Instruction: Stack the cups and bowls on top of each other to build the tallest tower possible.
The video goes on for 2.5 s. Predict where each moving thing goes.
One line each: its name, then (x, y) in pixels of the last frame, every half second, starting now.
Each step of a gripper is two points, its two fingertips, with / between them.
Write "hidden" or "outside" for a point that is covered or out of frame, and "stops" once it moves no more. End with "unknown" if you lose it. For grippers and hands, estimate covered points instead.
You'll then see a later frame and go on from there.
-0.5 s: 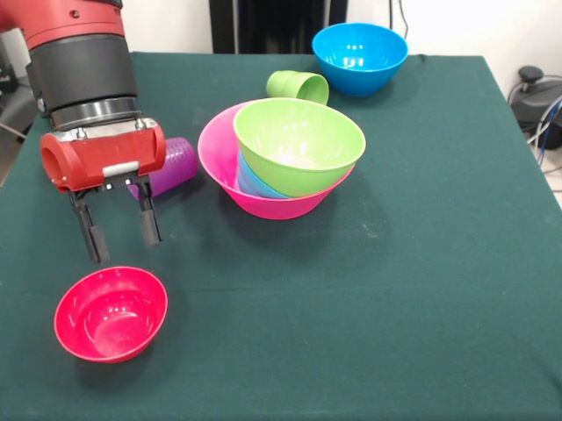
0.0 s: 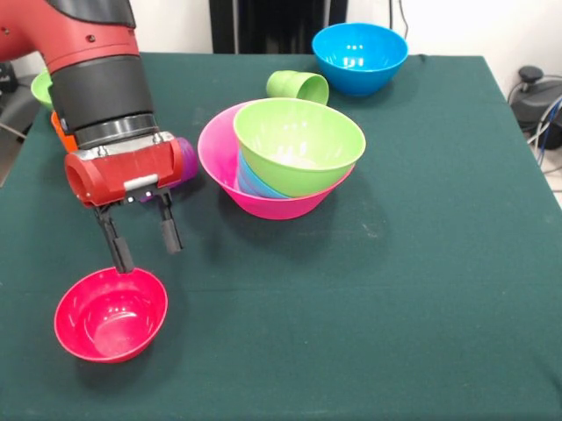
gripper: (175, 250)/(139, 264) (186, 254)/(151, 269) (193, 258)/(159, 273) (205, 270)/(171, 286) (209, 277)/(174, 294) (167, 259)/(131, 274)

